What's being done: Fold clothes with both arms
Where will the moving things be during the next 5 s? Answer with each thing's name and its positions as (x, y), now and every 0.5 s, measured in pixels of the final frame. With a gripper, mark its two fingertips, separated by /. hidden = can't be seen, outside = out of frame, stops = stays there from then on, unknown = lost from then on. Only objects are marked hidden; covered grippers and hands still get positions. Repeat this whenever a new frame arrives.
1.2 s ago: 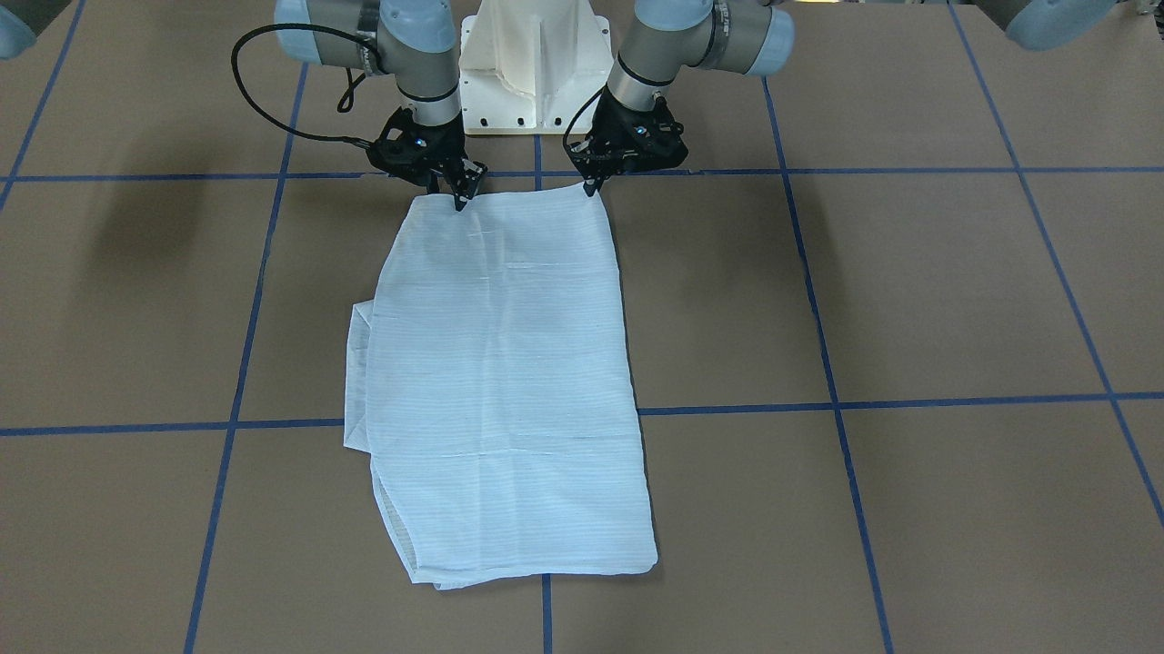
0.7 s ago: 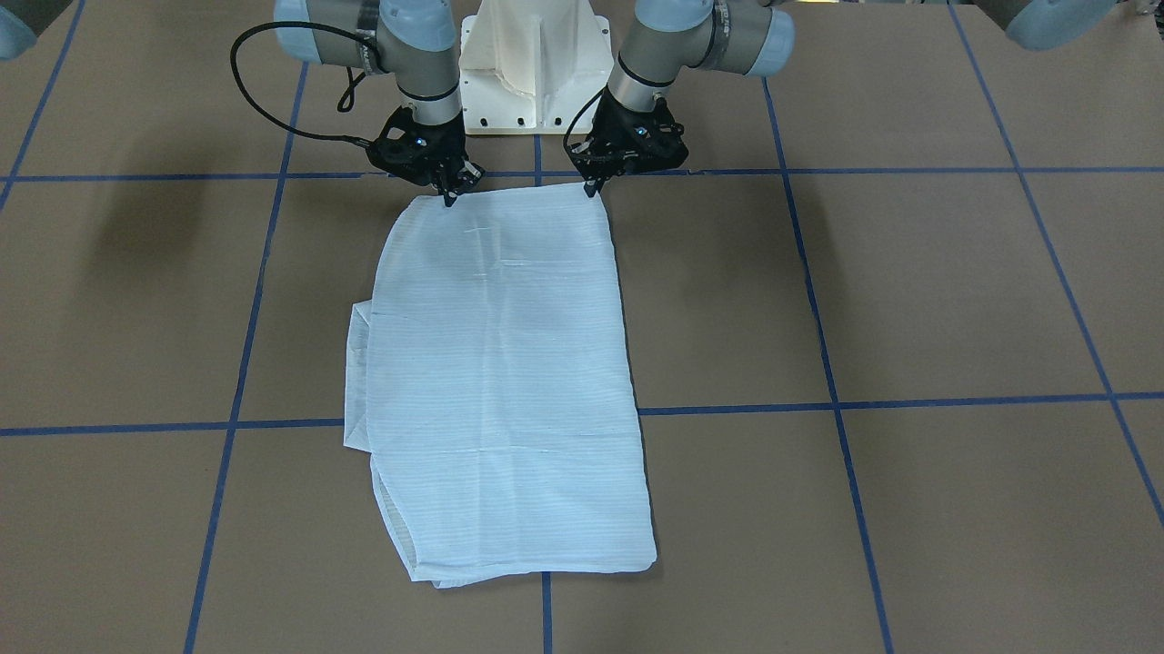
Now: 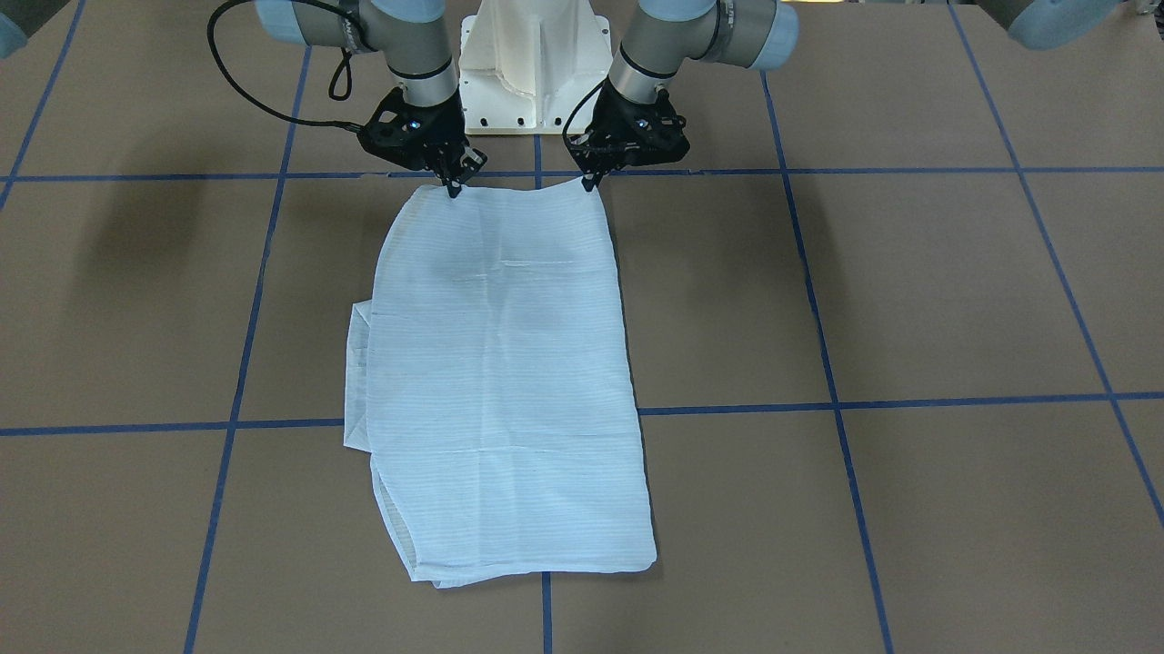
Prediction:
light blue shirt: (504, 392) (500, 324) (497, 260) (498, 263) (501, 278) (509, 308) (511, 326) stops
robot's left gripper: (586, 191)/(586, 191) (582, 148)/(582, 148) (575, 63)/(575, 63) (584, 75)/(584, 75) (600, 177)/(599, 177) (621, 302)/(621, 302) (624, 353)/(624, 353) (627, 368)/(627, 368) (637, 371)/(618, 375) (704, 386)/(651, 398) (858, 398)/(799, 400)
robot's right gripper: (455, 194)/(454, 194) (453, 150)/(452, 150) (448, 69)/(447, 69) (440, 119)/(439, 118) (438, 226)/(437, 226) (456, 329)/(455, 328) (463, 372)/(462, 372) (461, 382)/(460, 381) (483, 387)/(460, 377) (521, 385)/(458, 366) (391, 421)/(313, 421)

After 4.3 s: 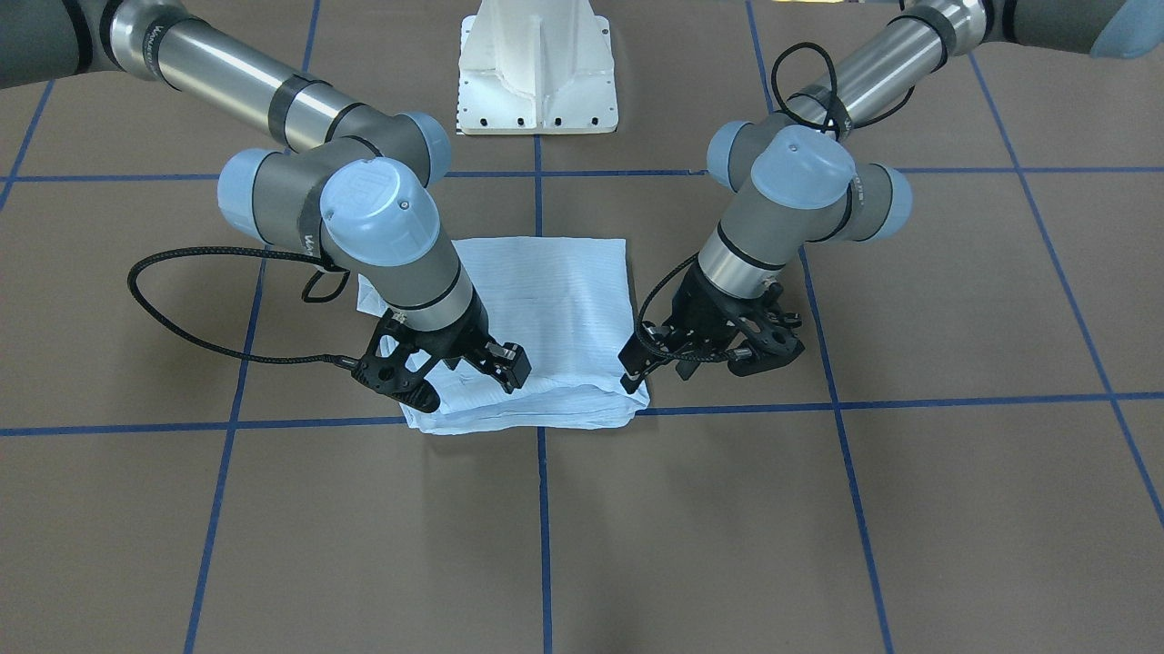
robot's left gripper: (670, 378)/(625, 388) (771, 395)/(715, 403) (1001, 390)/(933, 386) outside outside outside outside outside stops
robot's right gripper: (508, 387)/(460, 367) (483, 404)/(412, 396) (226, 429)/(135, 437) outside outside outside outside outside outside outside outside

